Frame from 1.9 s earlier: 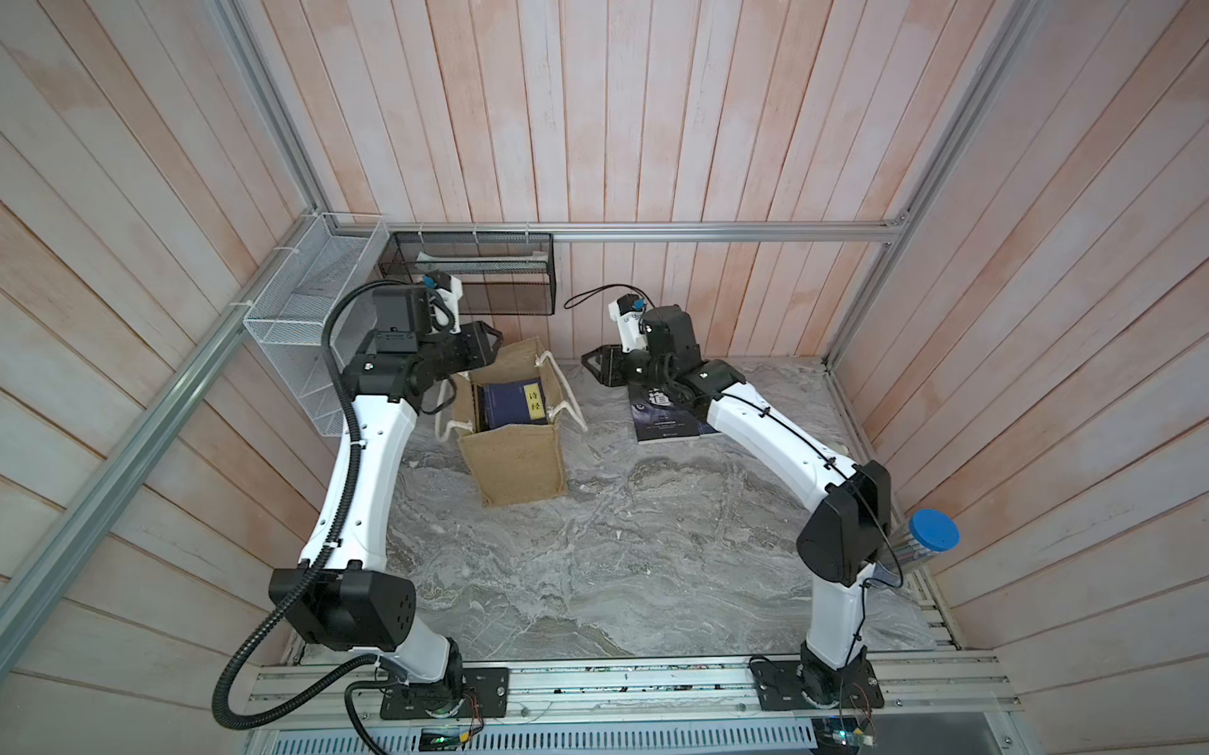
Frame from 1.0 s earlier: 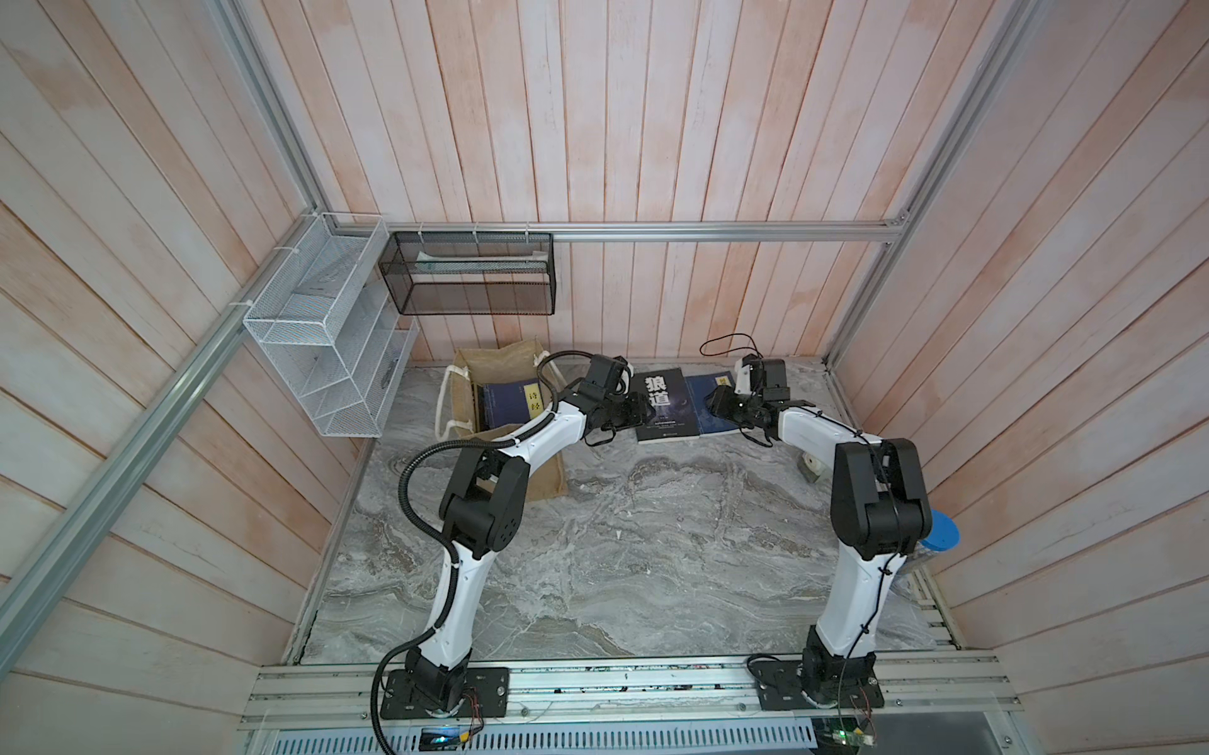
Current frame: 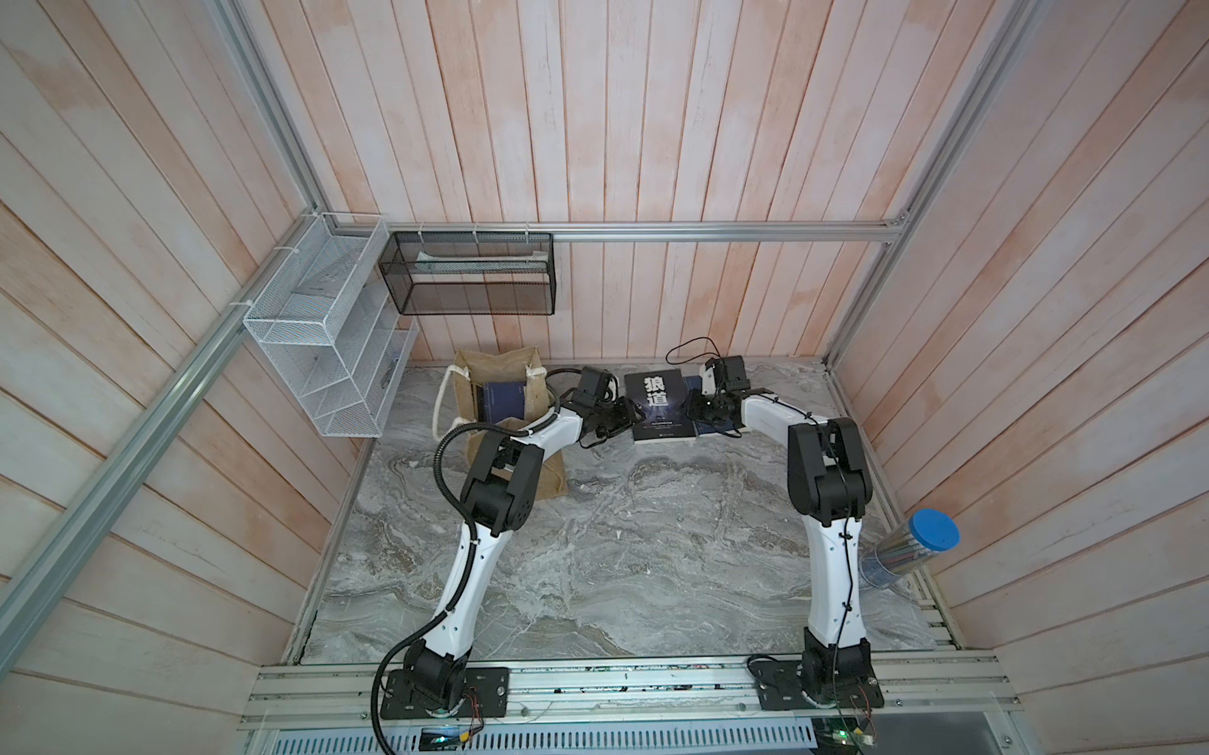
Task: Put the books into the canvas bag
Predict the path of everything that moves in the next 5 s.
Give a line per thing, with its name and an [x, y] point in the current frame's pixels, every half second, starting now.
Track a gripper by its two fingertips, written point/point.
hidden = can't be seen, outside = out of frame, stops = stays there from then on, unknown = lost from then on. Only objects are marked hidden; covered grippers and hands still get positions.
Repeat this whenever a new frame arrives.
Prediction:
black book with white Chinese title: [659, 406] [650, 425] [645, 462] [644, 470] [642, 465] [644, 429] [652, 411] [661, 400] [662, 397] [656, 400] [636, 411]
robot's left gripper: [632, 424]/[645, 417] [624, 444]/[637, 437] [617, 486]/[632, 481] [626, 497]/[638, 488] [643, 487]/[646, 484] [637, 462]/[641, 461] [623, 431]/[626, 432] [637, 437]/[638, 440] [638, 435]/[639, 438] [632, 431]/[635, 434] [624, 413]/[626, 414]
robot's right gripper: [679, 409]/[687, 412] [676, 429]/[679, 430] [673, 472]/[676, 473] [670, 478]/[679, 479] [661, 483]/[670, 484] [694, 443]/[714, 445] [707, 417]/[722, 414] [696, 411]/[708, 403] [680, 419]/[681, 412] [681, 415]/[681, 413] [662, 425]/[665, 420]

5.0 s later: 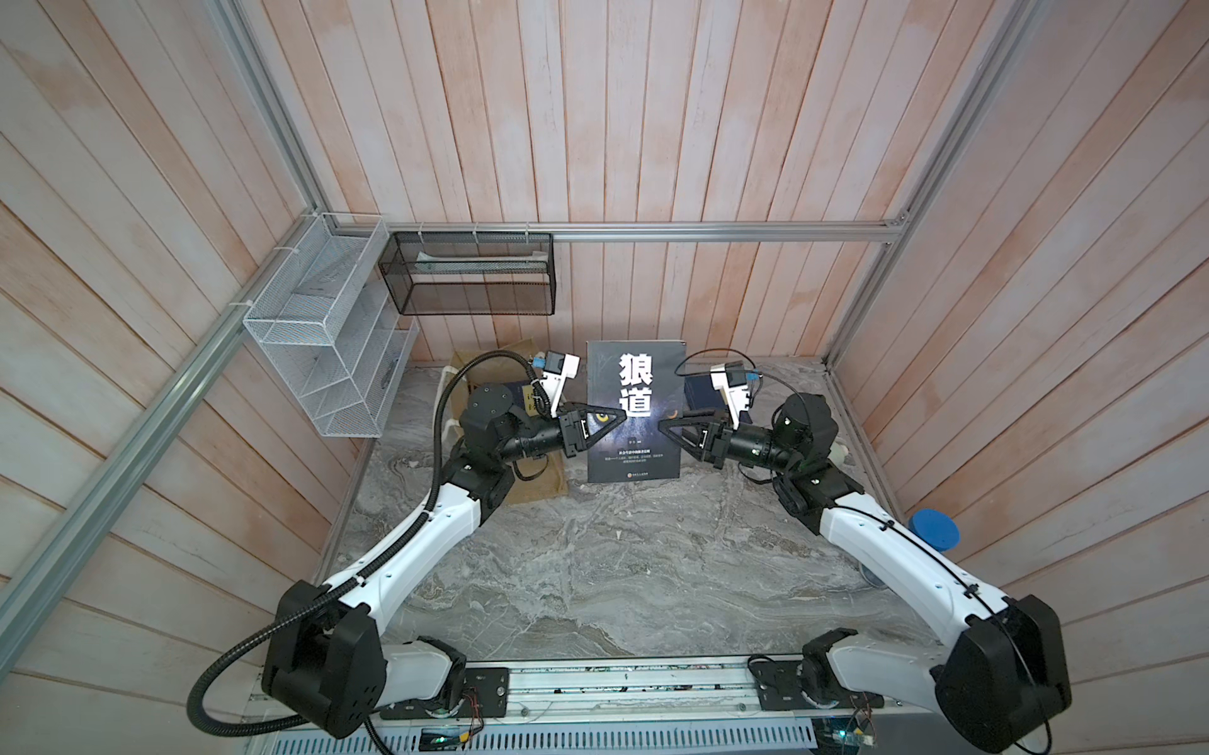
black book with white Chinese title: [635, 411] [544, 379] [506, 358] [497, 355] [506, 385] [514, 396] [522, 401] [521, 410] [520, 414] [521, 415] hidden
robot's left gripper: [623, 413]/[624, 414] [540, 385]/[545, 386] [473, 363]/[480, 363] [488, 352]/[494, 352] [496, 388]/[502, 388] [503, 399]/[508, 398] [515, 398]/[519, 397] [508, 411]/[519, 408] [475, 362]/[493, 359] [559, 369]/[577, 369] [637, 395]/[653, 393]
robot's right gripper: [661, 424]/[664, 419] [602, 396]/[613, 391] [550, 371]/[568, 370] [538, 381]/[555, 381] [542, 394]/[542, 394] [546, 401]/[546, 401] [554, 397]/[554, 397] [552, 398]/[552, 398] [555, 387]/[565, 386] [668, 378]/[683, 381] [738, 395]/[755, 402]

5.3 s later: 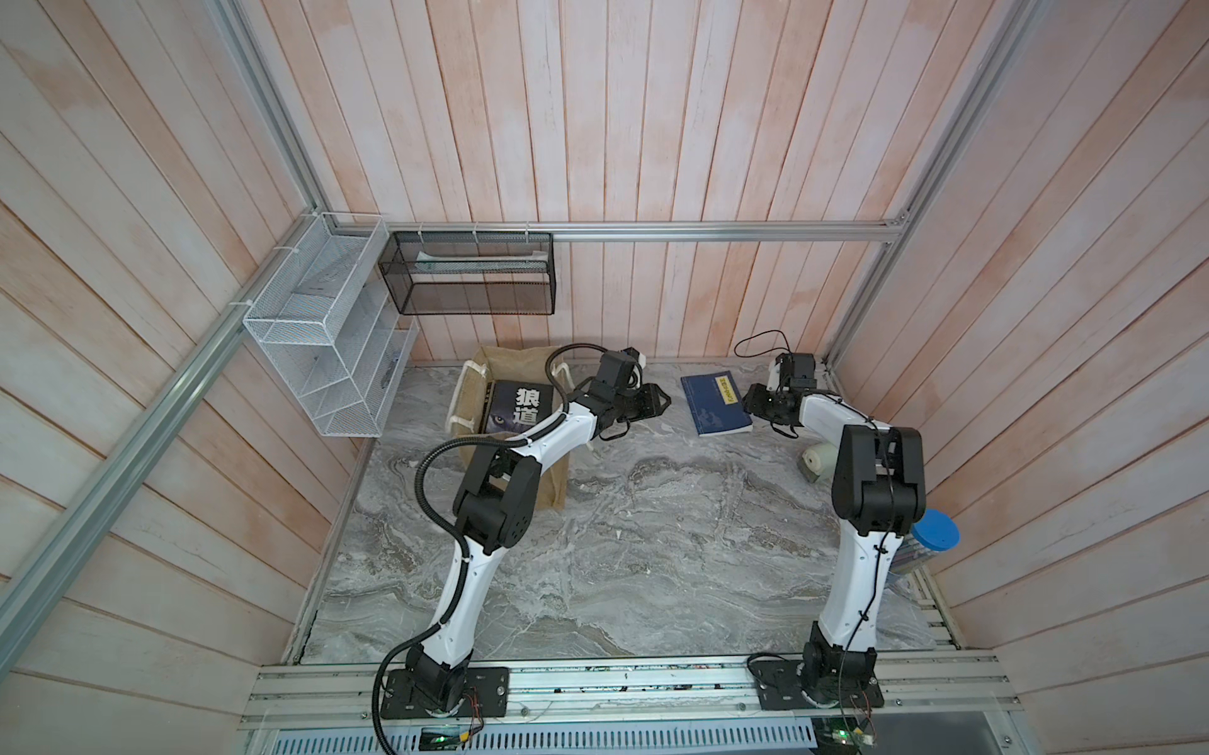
blue book with yellow label: [716, 402] [716, 402] [700, 406] [690, 410] [672, 438] [656, 459] [652, 446] [654, 418] [656, 397] stops
robot's left gripper: [656, 404]/[670, 400] [678, 424]/[691, 418] [674, 425]/[686, 419] [661, 416]/[673, 409] [645, 445]/[657, 438] [643, 472]/[646, 470] [640, 444]/[642, 443] [622, 408]/[624, 408] [629, 415]/[630, 417] stops
robot's right gripper: [743, 401]/[760, 408] [738, 400]/[751, 404] [719, 416]/[726, 418] [711, 419]/[717, 421] [691, 446]/[697, 446] [672, 481]/[679, 481] [677, 451]/[696, 452] [686, 411]/[706, 407] [705, 400]/[713, 397] [699, 408]/[705, 402] [680, 408]/[681, 406]

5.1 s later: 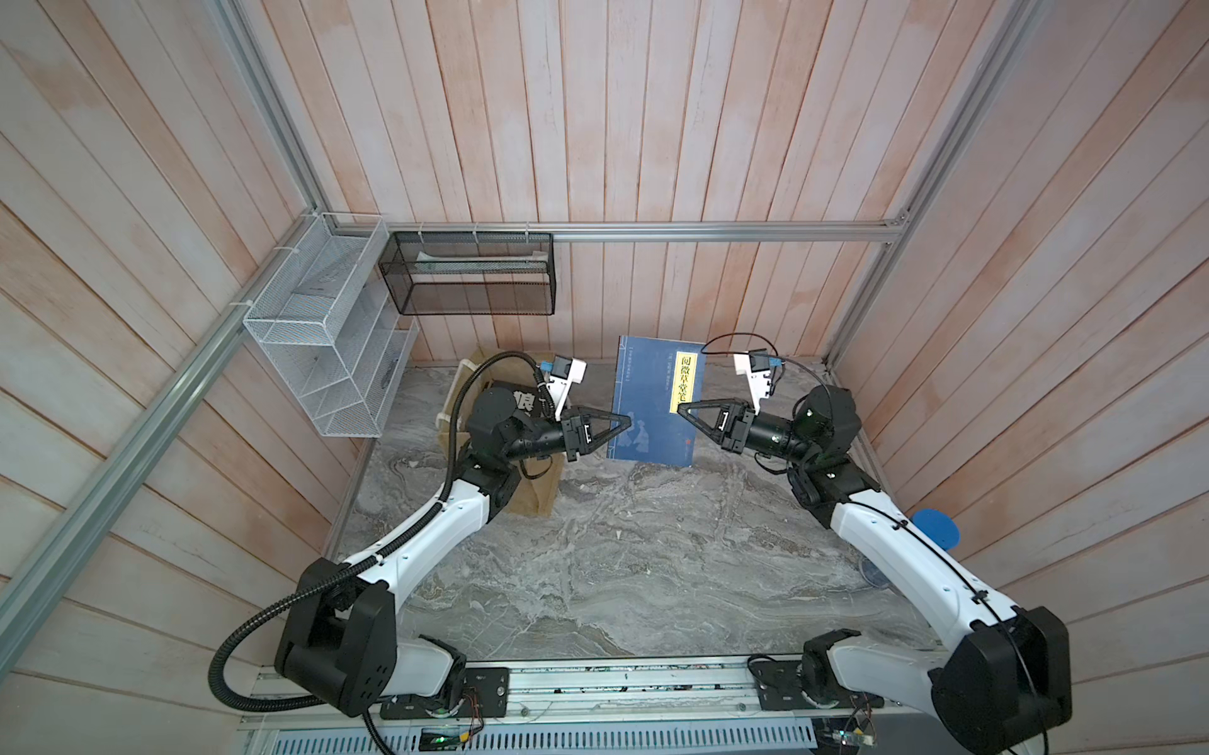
blue book with yellow label: [656, 402] [630, 405] [550, 353] [509, 355] [507, 383] [508, 398] [507, 407] stops
robot's left gripper: [628, 420]/[629, 421] [614, 395]/[615, 395] [518, 337]/[521, 337] [491, 340]/[494, 340] [498, 374]/[502, 374] [511, 391]/[514, 390] [500, 395]/[510, 395] [468, 357]/[490, 359] [437, 423]/[472, 423] [435, 478]/[483, 473] [437, 493]/[483, 483]
robot's right gripper: [680, 407]/[680, 407] [659, 414]/[661, 412] [625, 379]/[638, 380] [543, 377]/[559, 377] [542, 394]/[542, 394] [549, 377]/[559, 378] [532, 396]/[540, 397] [541, 384]/[555, 384] [628, 395]/[649, 393] [735, 449]/[764, 456] [768, 464]/[815, 472]

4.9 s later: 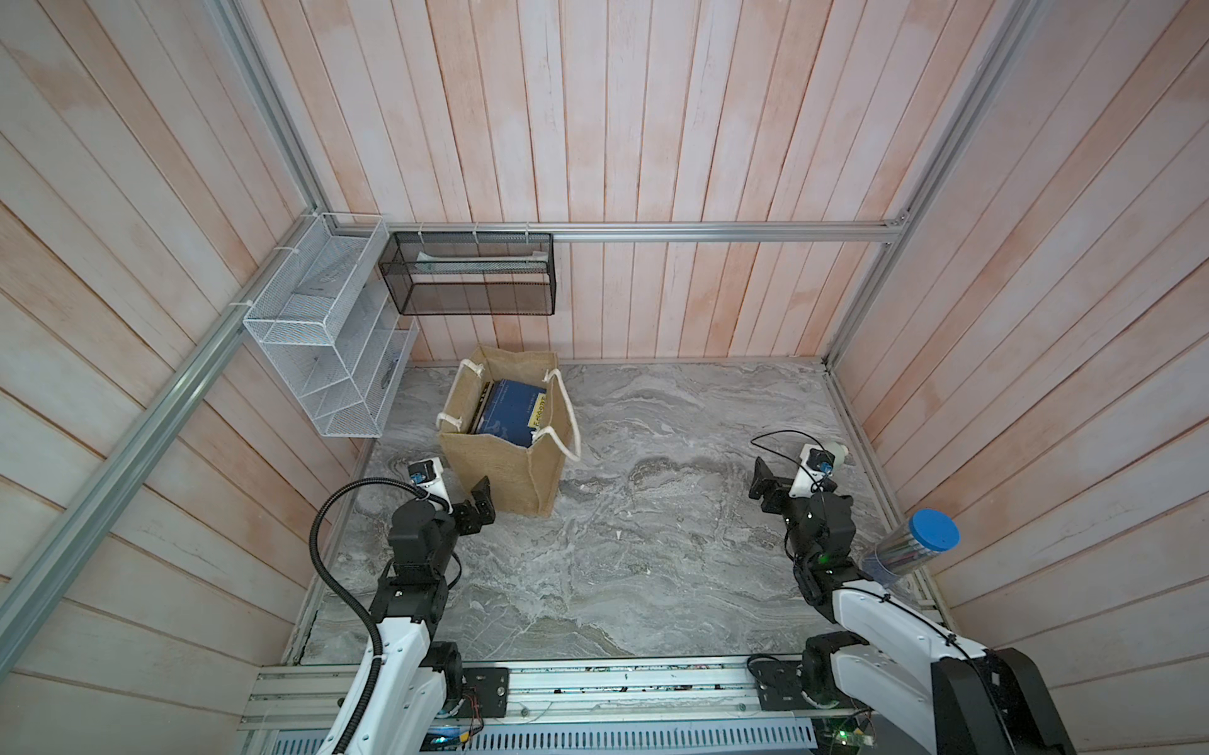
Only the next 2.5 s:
robot's left gripper: [439, 488]/[485, 479] [436, 498]/[482, 490] [435, 478]/[482, 473] [437, 473]/[483, 468] [441, 454]/[487, 451] [443, 456]/[488, 453]
robot's right gripper: [760, 458]/[805, 465] [779, 469]/[826, 479] [782, 462]/[829, 472] [793, 463]/[841, 474] [789, 450]/[836, 461] [789, 452]/[835, 464]

